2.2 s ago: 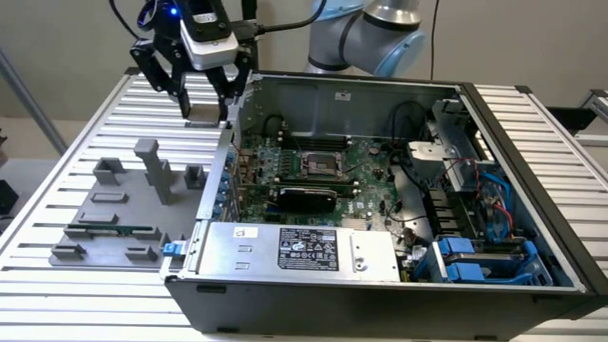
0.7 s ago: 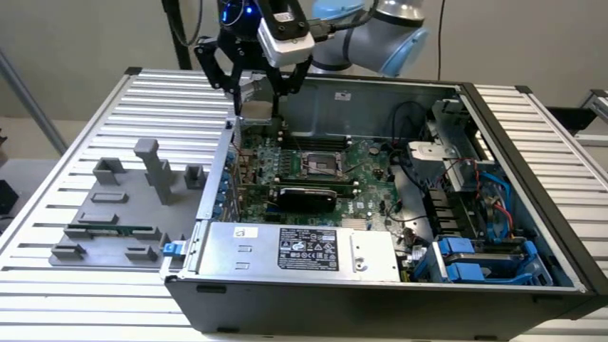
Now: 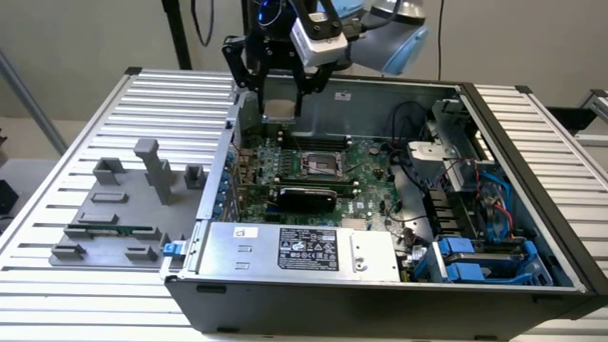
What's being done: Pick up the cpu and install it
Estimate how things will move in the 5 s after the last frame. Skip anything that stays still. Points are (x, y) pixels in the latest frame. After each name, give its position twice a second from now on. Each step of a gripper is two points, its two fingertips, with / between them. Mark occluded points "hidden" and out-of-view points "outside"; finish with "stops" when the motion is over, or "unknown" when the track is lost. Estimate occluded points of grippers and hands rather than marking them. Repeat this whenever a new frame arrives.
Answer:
silver square cpu: (278, 110) (292, 108) (300, 104) (308, 103) (316, 103) (324, 104) (330, 106) stops
gripper: (296, 115)/(265, 114) (309, 113)/(278, 111) (316, 109)/(287, 107) (322, 107)/(294, 105) (330, 108)/(302, 106) (337, 109)/(310, 108) (342, 111)/(316, 109) stops

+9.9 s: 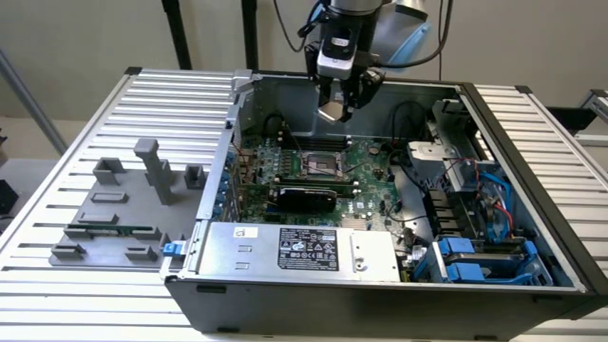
silver square cpu: (331, 113) (331, 115) (331, 117) (331, 119) (331, 122) (331, 124) (331, 127) (330, 130) (330, 133) (329, 137) (329, 140)
gripper: (344, 122)/(324, 110) (343, 124)/(325, 111) (342, 127)/(326, 113) (341, 130)/(327, 116) (340, 133)/(328, 118) (338, 136)/(329, 121) (337, 139)/(329, 123) (336, 142)/(330, 126) (334, 145)/(331, 129) (332, 149)/(330, 133) (330, 152)/(329, 136)

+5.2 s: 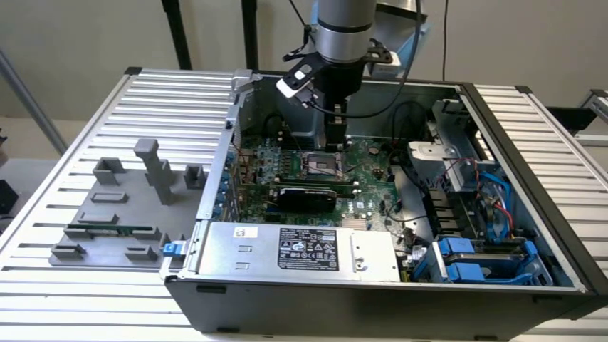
silver square cpu: (329, 142) (327, 146) (326, 149) (325, 153) (324, 156) (323, 161) stops
gripper: (330, 154)/(328, 138) (329, 157)/(327, 141) (327, 161)/(325, 145) (326, 164)/(324, 148) (325, 168)/(323, 152) (324, 171)/(323, 155) (324, 173)/(323, 157) stops

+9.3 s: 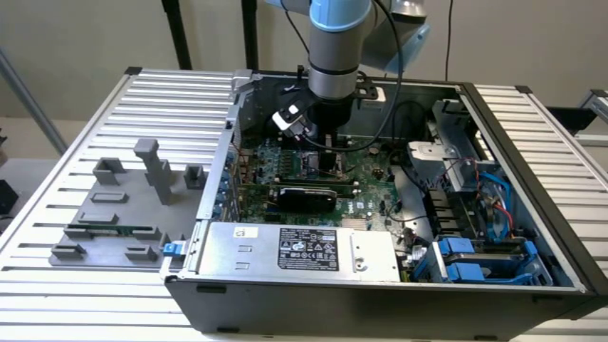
gripper: (322, 177)/(321, 161) (322, 177)/(322, 161) (322, 178)/(321, 160) (323, 178)/(322, 159) (323, 175)/(322, 156) (323, 172)/(322, 156) (323, 169)/(323, 160) stops

